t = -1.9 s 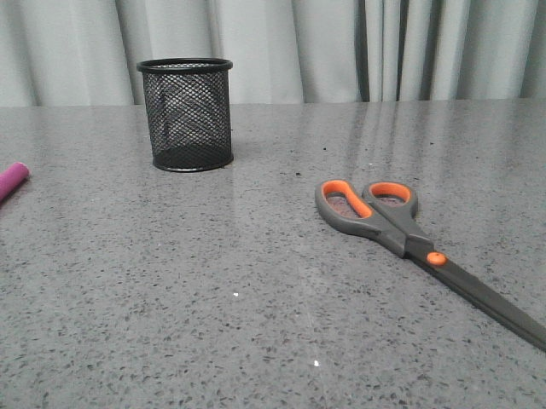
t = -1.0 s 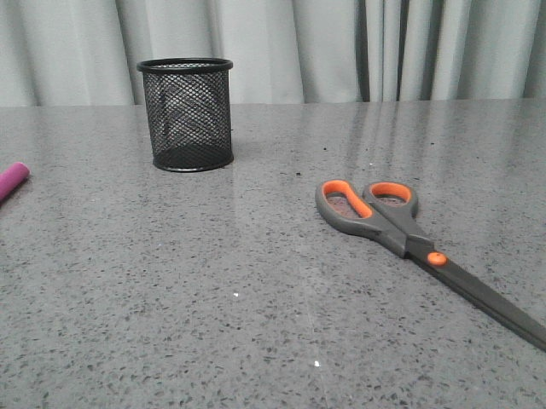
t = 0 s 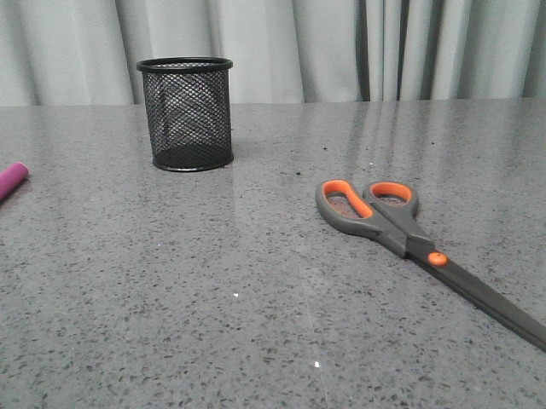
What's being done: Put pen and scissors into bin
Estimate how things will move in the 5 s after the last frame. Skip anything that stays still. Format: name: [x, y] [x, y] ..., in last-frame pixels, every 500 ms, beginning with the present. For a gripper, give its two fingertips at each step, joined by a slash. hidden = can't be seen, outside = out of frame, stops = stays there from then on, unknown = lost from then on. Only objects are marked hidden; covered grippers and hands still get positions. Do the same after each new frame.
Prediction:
pink pen: [9, 181] [9, 181] [9, 181] [16, 177] hidden [187, 38] [188, 74] [185, 98] stops
grey and orange scissors: [415, 245] [415, 245] [415, 245] [415, 245] [415, 245] [415, 245] [415, 245] [415, 245] [415, 245] [415, 245] [381, 190]
robot's left gripper: outside outside outside/[24, 135] outside/[19, 182] outside outside [202, 12]/[212, 8] outside outside stops
robot's right gripper: outside outside outside outside outside outside outside outside [376, 157]/[427, 141] [376, 243]/[436, 218] [378, 222]/[403, 215]

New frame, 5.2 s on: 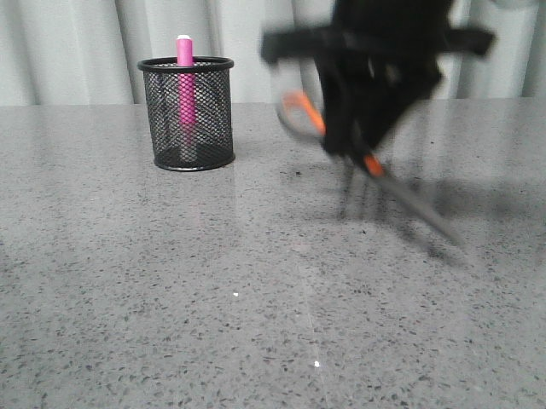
pink pen: [187, 99] [187, 99] [188, 98] [194, 94] [197, 92] stops
grey and orange scissors: [358, 153] hidden [173, 25] [170, 56] [169, 68] stops
robot's right gripper: [332, 130]/[356, 126] outside [159, 12]/[178, 14] [160, 47]/[185, 48] outside outside stops

